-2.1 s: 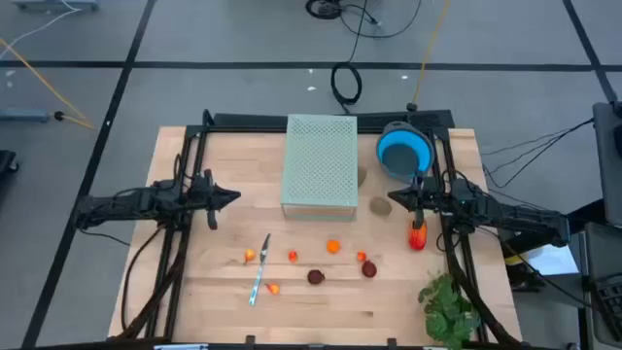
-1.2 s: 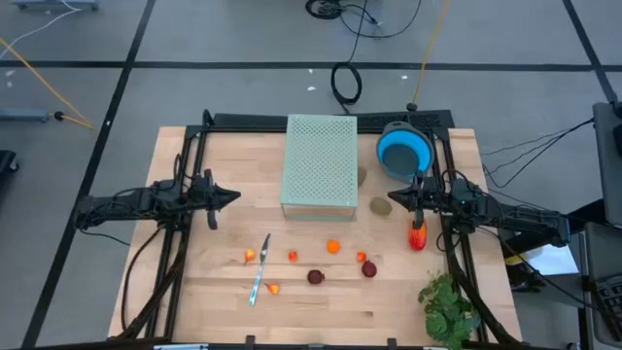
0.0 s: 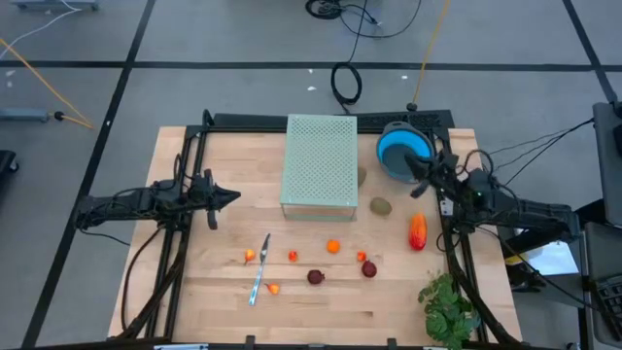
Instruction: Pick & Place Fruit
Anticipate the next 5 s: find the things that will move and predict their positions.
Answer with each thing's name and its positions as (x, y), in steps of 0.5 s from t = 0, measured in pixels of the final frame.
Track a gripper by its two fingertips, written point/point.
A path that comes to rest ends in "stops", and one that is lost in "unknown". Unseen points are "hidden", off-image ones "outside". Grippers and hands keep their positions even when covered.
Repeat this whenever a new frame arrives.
robot's right gripper: (404, 152)/(404, 152) (408, 130)/(408, 130) (422, 129)/(425, 129) (414, 136)/(427, 133) (415, 137)/(431, 134) (416, 140)/(432, 137) (416, 150)/(432, 149) (420, 156)/(434, 155) (442, 170)/(457, 167) (433, 165)/(448, 166) (414, 163)/(425, 166)

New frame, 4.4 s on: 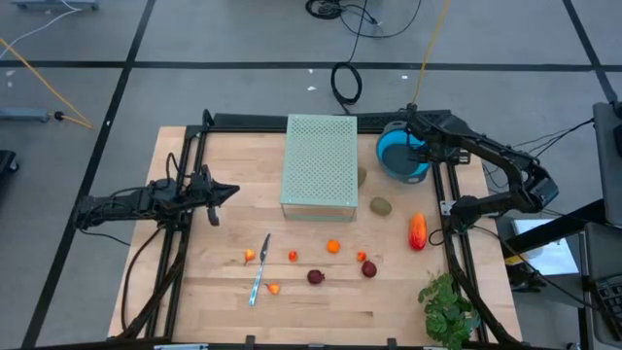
blue and gray colander: (404, 153) (402, 151) (399, 150) (404, 141) (400, 124) (396, 130) (392, 153) (370, 131) (351, 117) (338, 119) (329, 123)
robot's right gripper: (433, 162)/(449, 162) (413, 163)/(426, 167) (420, 161)/(423, 162) (426, 142)/(426, 142) (416, 113)/(416, 113) (401, 113)/(401, 113) (396, 121)/(396, 121) (373, 120)/(373, 120) (359, 117)/(359, 117) (350, 119)/(350, 119) (343, 125)/(343, 125)

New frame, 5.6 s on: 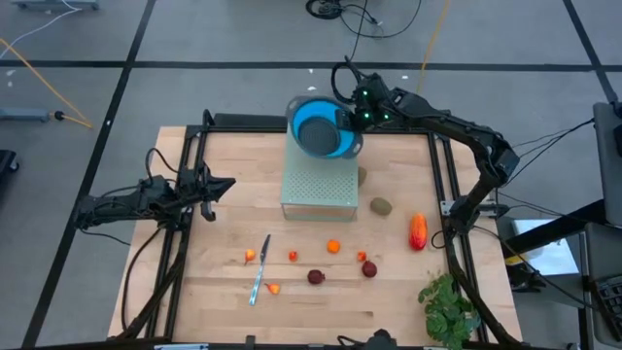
robot's right gripper: (339, 128)/(339, 128) (338, 129)/(338, 129) (340, 131)/(340, 131) (340, 131)/(340, 131) (337, 130)/(338, 130) (337, 127)/(341, 127) (341, 123)/(345, 123) (350, 111)/(353, 111) (365, 121)/(365, 121) (375, 138)/(375, 138) (384, 176)/(384, 176)

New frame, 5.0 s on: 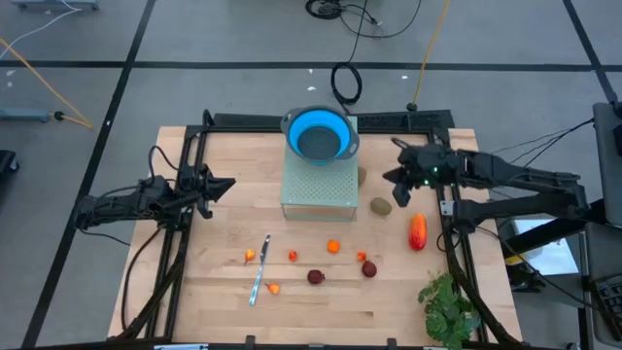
brown kiwi: (380, 206) (380, 206) (380, 206) (380, 206) (380, 206) (380, 206) (380, 206) (380, 206) (380, 206) (380, 203) (385, 194)
robot's right gripper: (384, 176)/(384, 176) (387, 193)/(387, 193) (387, 197)/(388, 196) (385, 207)/(389, 195) (382, 214)/(387, 195) (381, 216)/(385, 197) (376, 214)/(380, 195) (375, 216)/(380, 198) (377, 214)/(381, 202) (376, 211)/(379, 200) (382, 202)/(386, 191)

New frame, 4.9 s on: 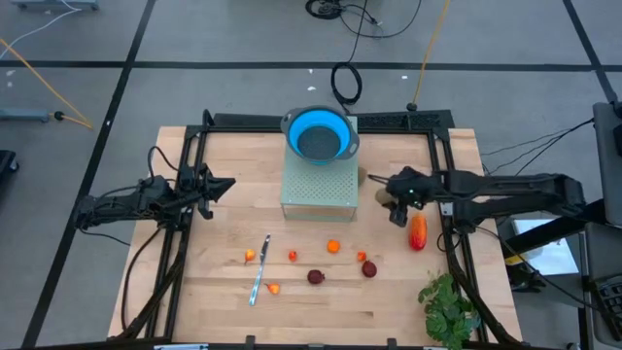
brown kiwi: (385, 196) (387, 186) (385, 179) (383, 173) (379, 165) (368, 152) (341, 131) (325, 118) (320, 124) (317, 127) (317, 132)
robot's right gripper: (382, 204)/(386, 193) (382, 194)/(385, 182) (380, 186)/(383, 174) (376, 180)/(378, 165) (375, 176)/(378, 160) (361, 162)/(366, 146) (334, 134)/(340, 120) (319, 123)/(325, 114) (315, 130)/(321, 121) (312, 135)/(318, 126) (311, 136)/(318, 126)

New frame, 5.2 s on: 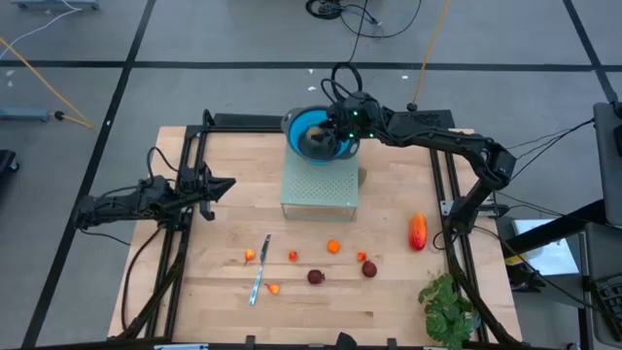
robot's right gripper: (311, 136)/(318, 126) (313, 134)/(318, 123) (349, 156)/(349, 154) (384, 187)/(384, 187) (413, 212)/(413, 211) (416, 215)/(416, 215) (425, 216)/(425, 216) (430, 223)/(432, 222) (425, 229)/(432, 225) (420, 229)/(432, 222) (417, 230)/(432, 221)

